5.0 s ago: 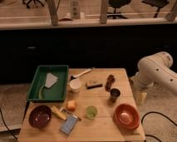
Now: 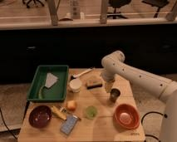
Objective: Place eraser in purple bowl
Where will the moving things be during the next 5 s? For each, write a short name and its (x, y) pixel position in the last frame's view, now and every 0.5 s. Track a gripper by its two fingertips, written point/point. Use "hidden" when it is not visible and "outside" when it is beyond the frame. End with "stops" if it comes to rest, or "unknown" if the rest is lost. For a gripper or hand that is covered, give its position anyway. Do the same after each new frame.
robot's right gripper: (108, 93)/(101, 78) (106, 92)/(100, 77) (104, 92)/(98, 77) (102, 91)/(97, 78) (102, 91)/(97, 78) (102, 92)/(97, 78) stops

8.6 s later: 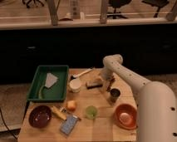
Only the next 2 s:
robot's right gripper: (104, 90)/(99, 78) (104, 87)/(100, 76) (104, 91)/(98, 78) (103, 91)/(97, 78) (101, 91)/(94, 79)

